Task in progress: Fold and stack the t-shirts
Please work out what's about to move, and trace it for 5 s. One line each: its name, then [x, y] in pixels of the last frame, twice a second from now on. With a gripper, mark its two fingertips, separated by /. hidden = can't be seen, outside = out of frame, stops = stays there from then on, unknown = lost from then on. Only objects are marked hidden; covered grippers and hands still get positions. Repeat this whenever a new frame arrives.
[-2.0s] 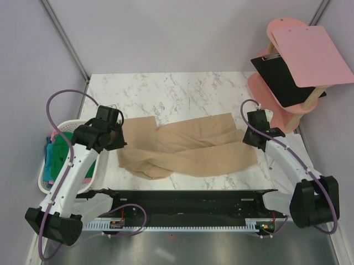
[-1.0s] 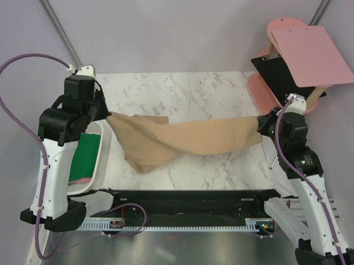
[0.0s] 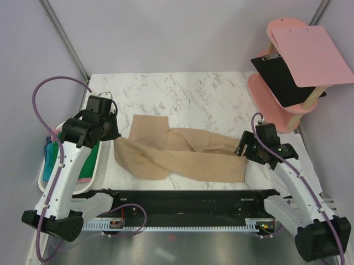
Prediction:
tan t-shirt: [178, 152] [178, 152] [178, 152] [180, 138] [175, 133] [174, 132] [178, 139] [179, 150] [184, 140] [169, 131] [166, 132]
robot's left gripper: [116, 134]/[116, 134] [116, 133]/[116, 133] [116, 133]/[116, 133] [108, 108]/[108, 108] [91, 115]/[91, 115] [79, 113]/[79, 113] [61, 119]/[61, 119] [37, 123]/[37, 123] [82, 75]/[82, 75] [86, 78]/[86, 78] [40, 95]/[40, 95]
robot's right gripper: [235, 153]/[249, 158] [237, 157]/[246, 160] [241, 157]/[241, 157] [249, 112]/[249, 112] [262, 100]/[262, 100] [274, 101]/[274, 101] [293, 101]/[293, 101] [315, 105]/[315, 105] [297, 83]/[297, 83] [276, 82]/[276, 82] [308, 83]/[308, 83]

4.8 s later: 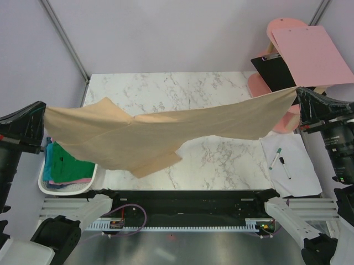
tan t-shirt: [159, 130] [182, 137] [179, 153] [184, 143] [187, 135] [188, 137] [190, 143] [191, 145] [191, 147] stops
robot's left gripper: [44, 98]/[44, 98] [64, 63]/[64, 63] [130, 73]/[130, 73] [129, 80]/[129, 80] [133, 81]/[133, 81] [130, 95]/[130, 95] [129, 118]/[129, 118] [128, 131]/[128, 131] [130, 131]/[130, 131] [122, 151]/[141, 148] [146, 135]/[161, 134]
robot's right gripper: [300, 85]/[300, 85] [296, 77]/[296, 77] [234, 95]/[234, 95] [228, 87]/[228, 87] [238, 85]/[238, 85] [239, 89]/[239, 89] [243, 104]/[243, 104] [245, 111]/[245, 111] [234, 116]/[250, 121] stops

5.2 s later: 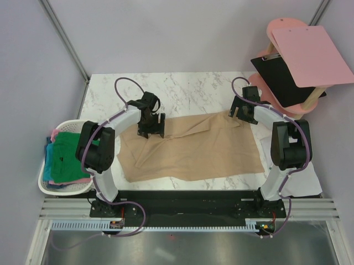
robot's left gripper: [149, 137]/[163, 137] [160, 138]/[160, 138] [154, 155]/[166, 157] [149, 150]/[162, 153] [146, 154]/[158, 156] [138, 150]/[147, 150] [143, 147]/[143, 147] stops
robot's right gripper: [233, 116]/[249, 121] [232, 116]/[249, 121] [234, 120]/[249, 125] [238, 121]/[242, 123] [238, 121]/[241, 122] [239, 123]/[242, 124] [240, 125]/[243, 126] [241, 126]/[244, 127] [245, 127]/[245, 127] [246, 128]/[247, 128] [247, 128]/[248, 128]

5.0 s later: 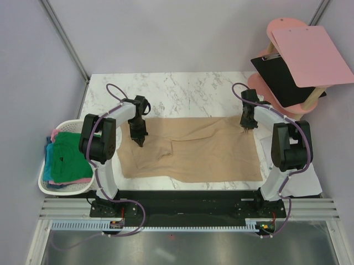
tan t-shirt: [190, 149] [190, 149] [190, 149] [190, 149] [190, 145] [190, 134] [190, 131] [190, 131] [190, 131] [189, 130] [188, 128]
robot's left gripper: [141, 146]/[141, 146] [141, 146]/[141, 146] [141, 146]/[141, 146] [141, 146]/[141, 146] [141, 142]/[141, 142] [142, 128]/[142, 128] [127, 130]/[141, 126] [120, 150]/[138, 145] [121, 155]/[139, 150] [121, 155]/[139, 150] [124, 158]/[141, 153]
robot's right gripper: [247, 128]/[248, 128] [247, 132]/[247, 132] [248, 132]/[248, 132] [243, 125]/[243, 125] [244, 123]/[244, 123] [244, 115]/[244, 115] [237, 113]/[253, 113] [241, 131]/[259, 136] [243, 157]/[258, 165] [244, 157]/[244, 157] [244, 136]/[244, 136]

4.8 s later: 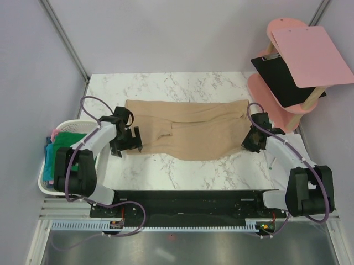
tan t-shirt: [188, 129] [188, 126] [188, 123] [188, 119] [188, 119] [188, 119] [188, 119] [187, 122] [184, 125] stops
robot's left gripper: [122, 156]/[140, 151] [136, 152]/[136, 152] [140, 130]/[140, 130] [145, 112]/[147, 111] [136, 122]/[148, 116] [138, 127]/[148, 122] [143, 124]/[143, 124] [135, 125]/[141, 122] [135, 142]/[140, 139] [136, 146]/[142, 143] [140, 146]/[140, 146]
robot's right gripper: [244, 148]/[244, 148] [241, 131]/[241, 131] [239, 122]/[239, 122] [237, 109]/[237, 109] [236, 109]/[236, 109] [235, 109]/[235, 109] stops

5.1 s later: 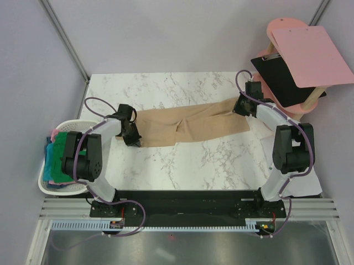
tan t-shirt: [184, 125] [182, 123] [180, 133] [178, 141] [179, 138] [179, 134] [180, 132] [182, 130] stops
robot's left gripper: [140, 145]/[140, 145] [137, 138]/[137, 138] [131, 162]/[131, 162] [125, 172]/[125, 172] [124, 156]/[124, 156] [128, 130]/[128, 130] [128, 124]/[128, 124] [125, 118]/[125, 118] [126, 128]/[141, 122] [154, 143]/[165, 141] [159, 138]/[159, 138]
robot's right gripper: [234, 111]/[234, 111] [240, 111]/[240, 111] [243, 144]/[243, 144] [243, 157]/[243, 157] [240, 142]/[240, 142] [236, 135]/[236, 135] [235, 128]/[235, 128] [235, 124]/[235, 124] [226, 119]/[242, 124] stops

